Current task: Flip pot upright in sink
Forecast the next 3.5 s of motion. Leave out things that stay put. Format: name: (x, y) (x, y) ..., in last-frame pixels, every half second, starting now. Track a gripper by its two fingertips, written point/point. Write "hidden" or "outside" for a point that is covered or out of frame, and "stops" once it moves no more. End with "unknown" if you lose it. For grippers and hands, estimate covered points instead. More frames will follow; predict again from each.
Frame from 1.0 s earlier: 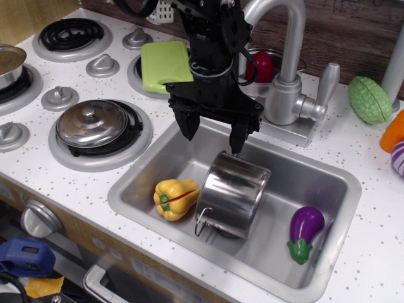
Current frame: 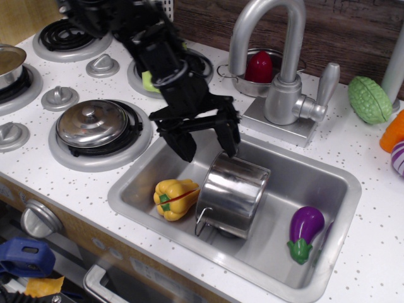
stainless steel pot: (232, 194) (232, 195) (232, 196) (233, 201) (237, 203) (238, 202) (218, 203) (225, 206)
black robot gripper: (189, 161)/(232, 155) (188, 170)/(225, 154) (196, 180)/(226, 157) (217, 197)/(245, 178) (226, 198)/(246, 185) (242, 194)/(252, 191) (234, 192)/(247, 191) (245, 196)/(258, 196)

